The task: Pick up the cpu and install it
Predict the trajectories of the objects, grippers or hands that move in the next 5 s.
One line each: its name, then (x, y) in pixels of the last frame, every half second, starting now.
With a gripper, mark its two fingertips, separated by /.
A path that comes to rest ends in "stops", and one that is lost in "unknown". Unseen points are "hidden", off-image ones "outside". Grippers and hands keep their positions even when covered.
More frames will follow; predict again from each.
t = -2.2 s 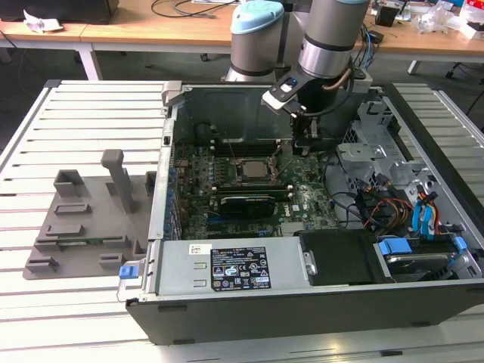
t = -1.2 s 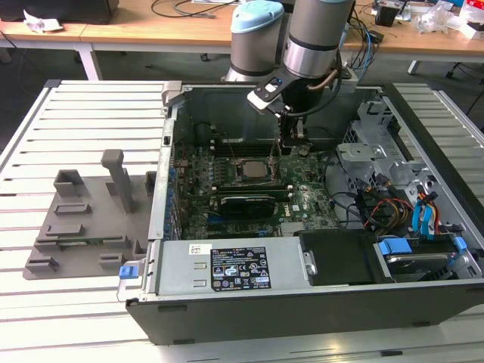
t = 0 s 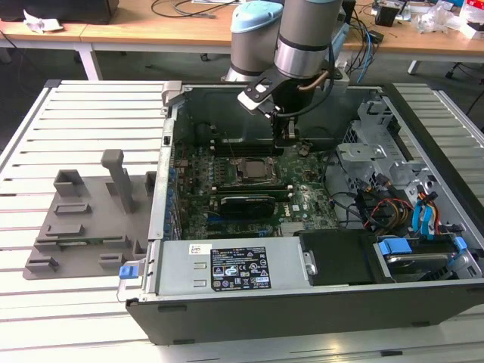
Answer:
gripper: (276, 158)/(276, 157) (274, 158)/(274, 158) (271, 159)/(271, 158) (269, 159)/(269, 159) (265, 160)/(265, 160) (263, 161)/(262, 161) (259, 162)/(259, 162) (257, 163)/(257, 163) (252, 166)/(252, 165) (248, 168)/(248, 168) (246, 170)/(246, 169)

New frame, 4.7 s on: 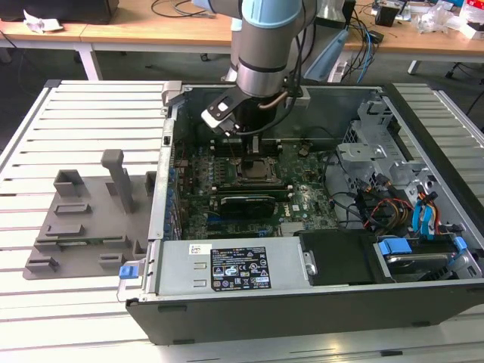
gripper: (247, 169)/(247, 169) (246, 170)/(246, 170) (246, 171)/(246, 170) (252, 170)/(252, 169) (261, 168)/(261, 168) (263, 166)/(263, 166) (263, 162)/(263, 162) (264, 160)/(264, 160) (264, 159)/(264, 159) stops

